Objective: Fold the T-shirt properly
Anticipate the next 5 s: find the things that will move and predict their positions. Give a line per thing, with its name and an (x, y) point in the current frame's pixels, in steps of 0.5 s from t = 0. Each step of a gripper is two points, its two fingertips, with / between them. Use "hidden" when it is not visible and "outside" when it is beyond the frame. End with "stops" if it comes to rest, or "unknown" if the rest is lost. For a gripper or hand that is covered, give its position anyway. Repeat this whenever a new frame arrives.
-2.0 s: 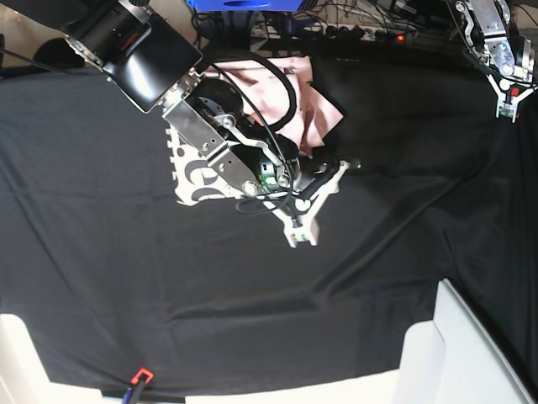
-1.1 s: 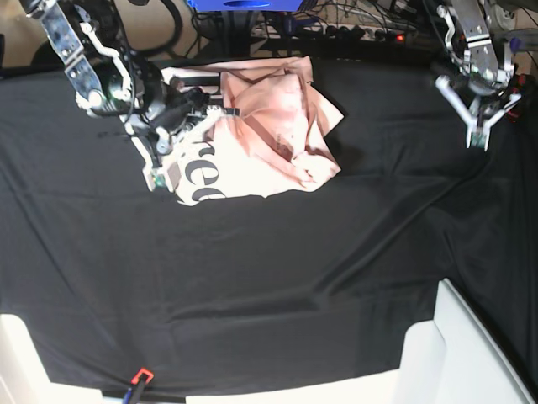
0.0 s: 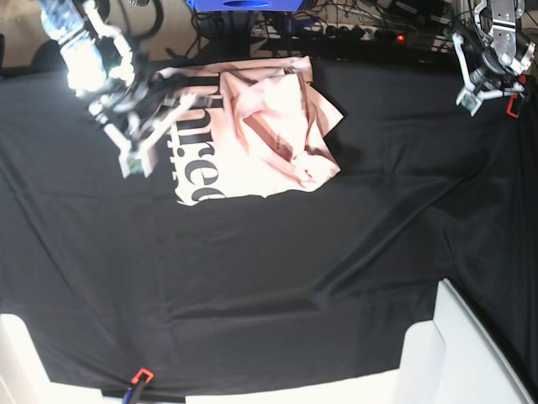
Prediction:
robot's left gripper: (475, 74)/(475, 74) (484, 83)/(484, 83) (498, 82)/(498, 82) (499, 81)/(498, 81) (498, 82)/(498, 82) (499, 82)/(499, 82) (460, 89)/(460, 88) (458, 105)/(421, 86) (412, 140)/(375, 127) (353, 113)/(320, 101) (325, 122)/(296, 118)
robot's right gripper: (169, 124)/(169, 124) (262, 83)/(261, 84) (287, 72)/(268, 86) (295, 73)/(276, 86) (306, 73)/(301, 77) (260, 105)/(255, 109) (243, 113)/(238, 116) (204, 151)/(199, 153) (197, 138)/(191, 140) (192, 161)/(186, 162) (197, 150)/(192, 151)

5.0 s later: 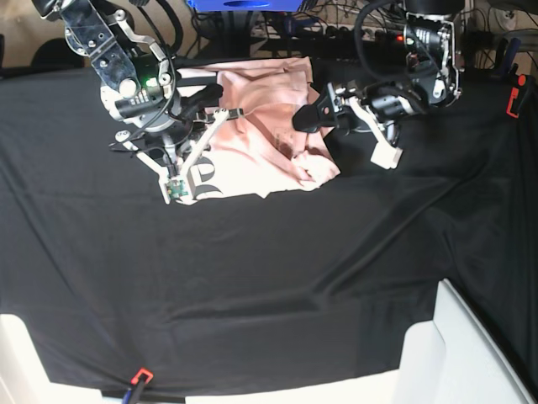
pink T-shirt with black lettering: (245, 130) (243, 130) (248, 128) (302, 152) (288, 196) (254, 212) (241, 219) (236, 226) (237, 231) (240, 237) (240, 237)
robot's left gripper: (325, 122)/(296, 118) (283, 128)/(251, 120) (269, 118)/(265, 117) (346, 162)/(341, 159) (318, 212)/(313, 209) (269, 244)/(266, 238) (246, 250)/(244, 243) (237, 261)/(235, 254) (246, 281)/(239, 245) (283, 355)/(253, 308) (309, 282)/(309, 282)
robot's right gripper: (197, 150)/(192, 151) (195, 151)/(189, 152) (182, 160)/(176, 161) (156, 171)/(150, 172) (159, 176)/(153, 176) (158, 176)/(153, 176) (154, 176)/(148, 177) (152, 177)/(146, 177) (155, 173)/(149, 173) (154, 166)/(148, 166) (157, 175)/(151, 175)

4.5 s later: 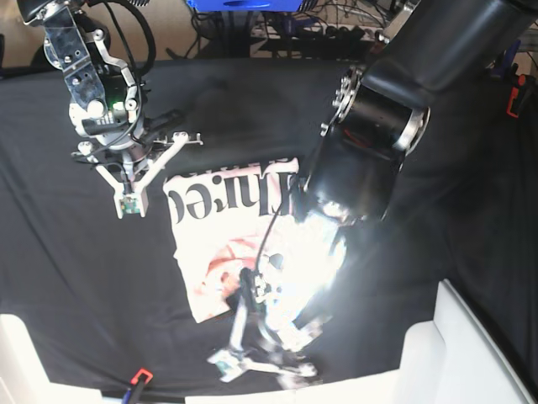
robot's left gripper: (283, 355)/(253, 308) (309, 282)/(309, 282) (308, 307)/(283, 280) (307, 287)/(283, 260) (282, 281)/(256, 257) (281, 291)/(256, 273) (282, 287)/(259, 270) (284, 273)/(261, 257) (287, 285)/(263, 270) (298, 286)/(274, 272) (289, 285)/(287, 284)
robot's right gripper: (154, 166)/(148, 166) (157, 175)/(151, 175) (158, 172)/(152, 172) (166, 172)/(160, 172) (166, 172)/(160, 172) (165, 168)/(159, 168) stops

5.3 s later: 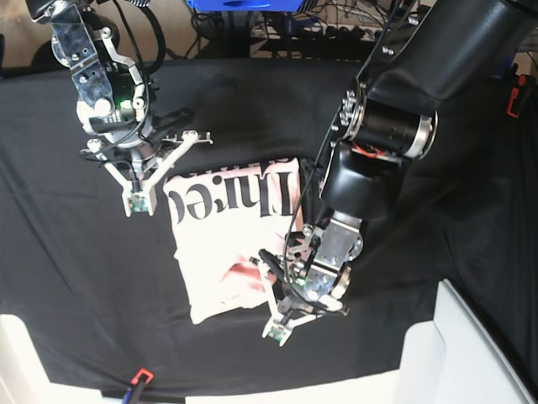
robot's left gripper: (290, 290)/(288, 289) (283, 315)/(281, 314) (287, 304)/(285, 303) (295, 309)/(293, 308) (298, 316)/(285, 307) (293, 336)/(263, 329) (282, 314)/(282, 314) (272, 254)/(272, 254) (280, 210)/(280, 210) (291, 241)/(291, 241) (405, 224)/(404, 224)
robot's right gripper: (164, 164)/(158, 164) (164, 165)/(158, 165) (164, 167)/(158, 167) (164, 166)/(158, 167) (164, 166)/(158, 166) (164, 166)/(158, 166) (167, 174)/(161, 174) (185, 207)/(180, 209) (192, 200)/(187, 202) (194, 227)/(189, 229) (191, 203)/(186, 205)

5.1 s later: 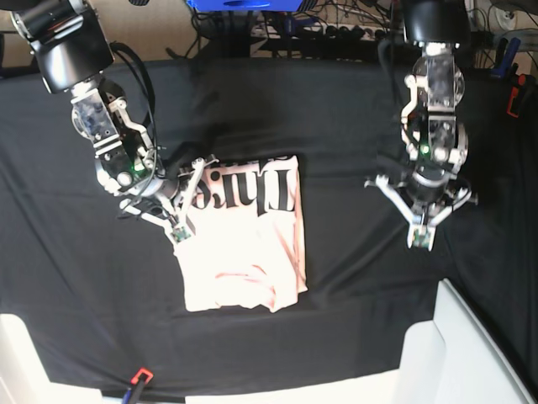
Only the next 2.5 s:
robot's left gripper: (411, 215)/(410, 215) (411, 204)/(411, 204) (406, 147)/(406, 147) (400, 45)/(400, 45) outside (353, 9)/(353, 8)
robot's right gripper: (189, 196)/(185, 199) (198, 223)/(193, 226) (98, 173)/(92, 175) (87, 51)/(82, 52) outside outside

